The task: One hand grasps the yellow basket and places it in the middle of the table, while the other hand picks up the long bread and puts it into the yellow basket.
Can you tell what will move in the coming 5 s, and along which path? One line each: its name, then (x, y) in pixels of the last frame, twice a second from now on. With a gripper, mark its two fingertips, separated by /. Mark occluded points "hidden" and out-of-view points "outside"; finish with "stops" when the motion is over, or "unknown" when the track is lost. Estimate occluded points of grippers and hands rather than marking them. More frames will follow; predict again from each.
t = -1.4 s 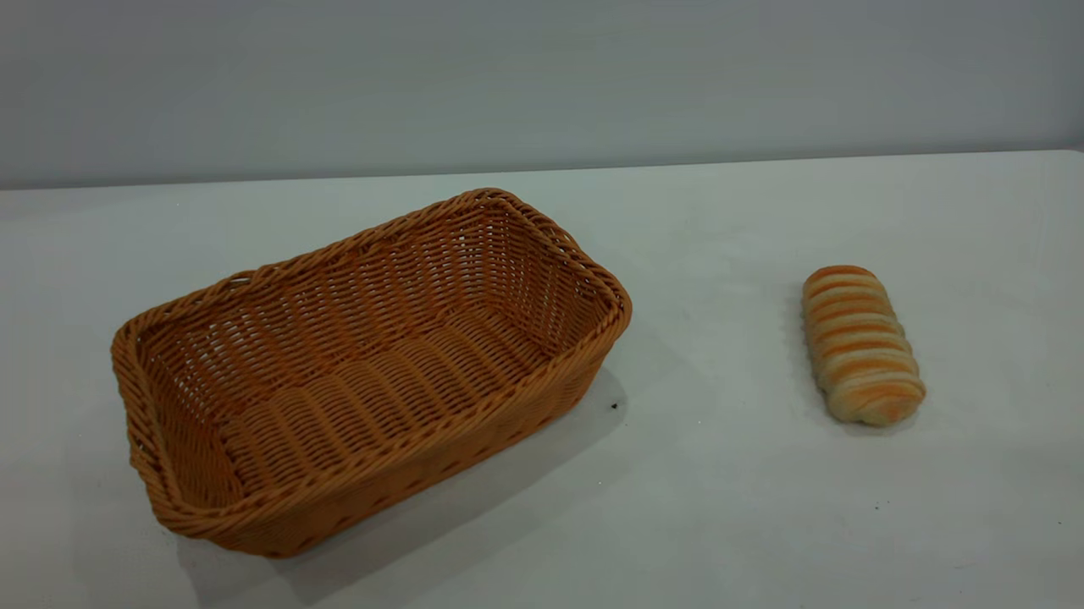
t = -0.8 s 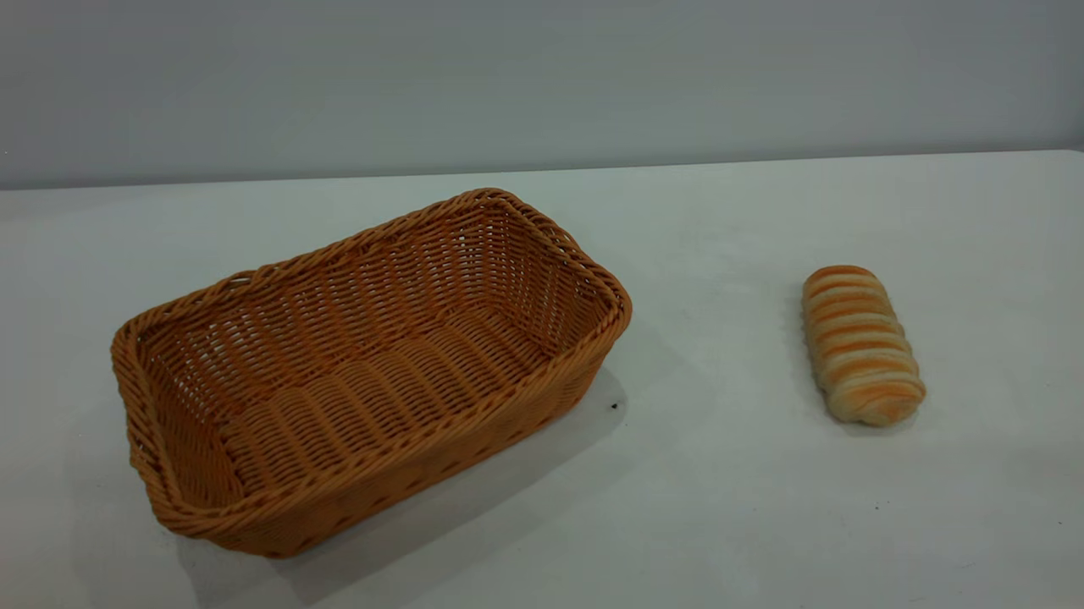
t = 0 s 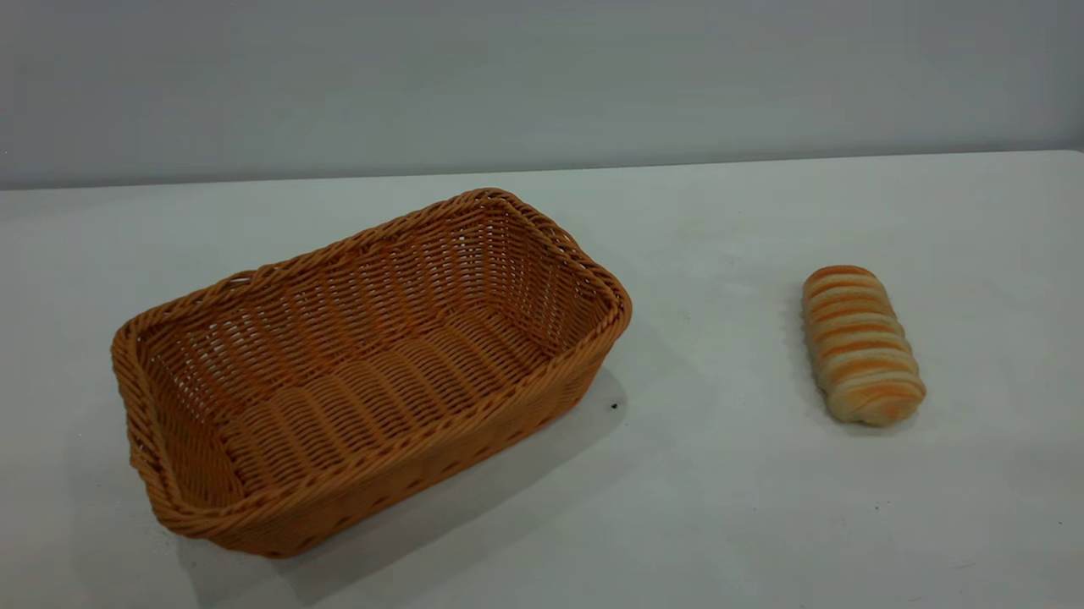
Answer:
robot's left gripper: outside outside outside outside outside outside outside outside/(39, 328) (83, 419)/(150, 371) (128, 455)/(183, 410) (179, 432)/(191, 422)

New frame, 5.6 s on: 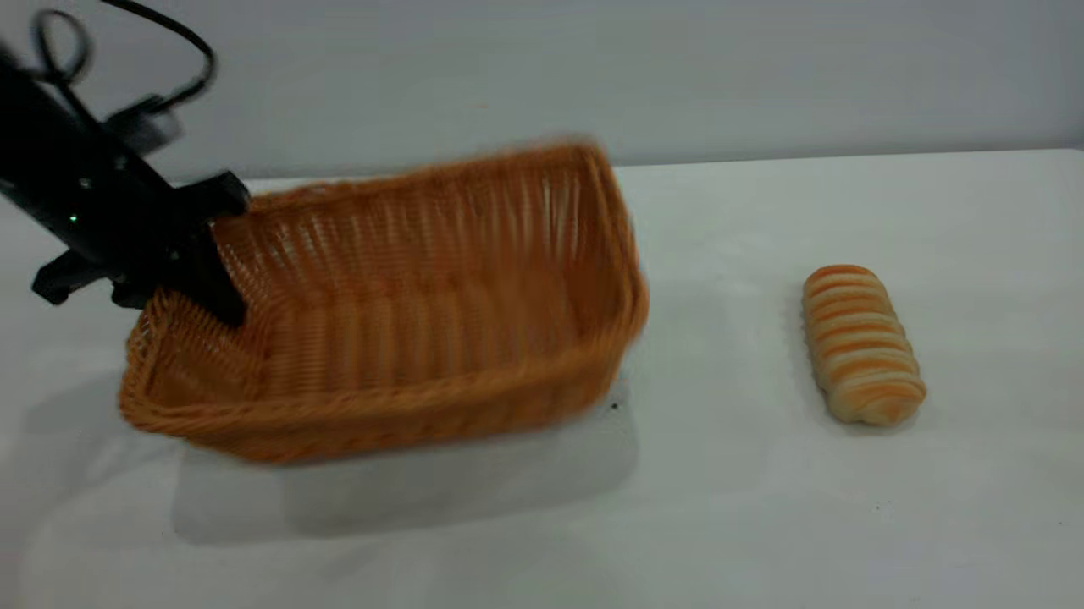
woven wicker basket: (403, 308) (394, 318) (419, 322) (434, 325) stops
long ridged bread: (862, 345) (862, 345) (862, 345) (862, 345) (862, 345) (862, 345) (862, 345) (861, 336) (825, 154) (454, 152) (379, 332)
robot's left gripper: (227, 318)/(239, 312) (233, 284)/(246, 283) (266, 305)/(281, 301) (231, 292)/(286, 281) (97, 87)/(164, 86) (58, 28)/(129, 27) (50, 37)/(122, 36) (49, 39)/(121, 38) (46, 42)/(118, 41) (42, 45)/(114, 45) outside
robot's right gripper: outside outside outside outside outside (976, 56)/(1019, 59) (857, 265)/(901, 267) (846, 334)/(885, 332) (829, 154)/(832, 154) (467, 119)/(481, 118) (538, 109)/(580, 106)

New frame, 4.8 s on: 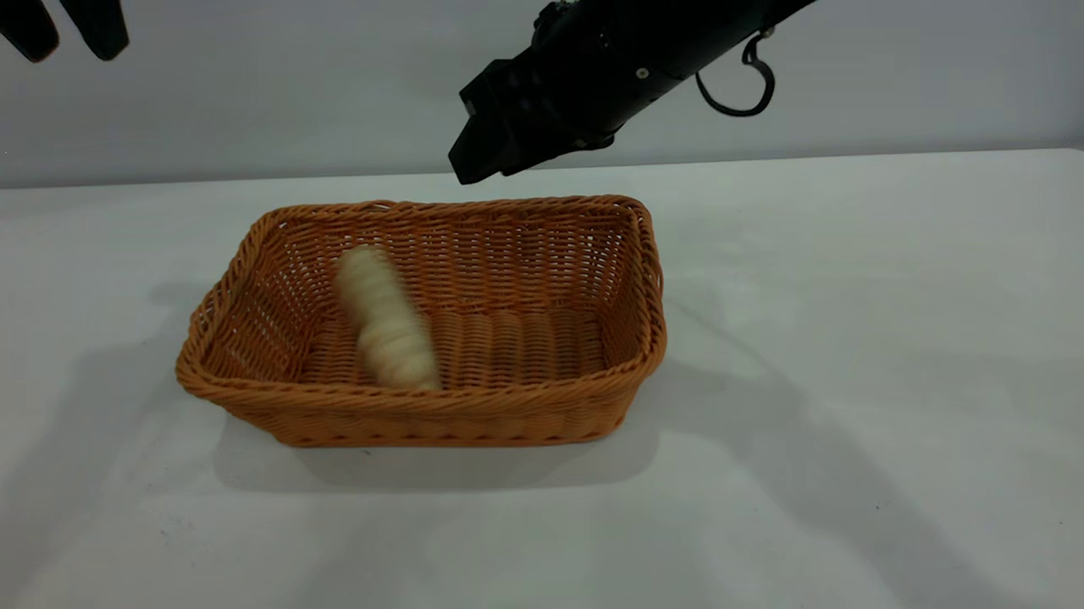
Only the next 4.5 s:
long ridged bread: (388, 323) (370, 343) stops
robot's left gripper: (42, 45)/(113, 45) outside outside outside outside outside outside outside outside outside
robot's right gripper: (465, 161)/(504, 154) (776, 83)/(822, 89) outside outside outside outside outside outside outside outside

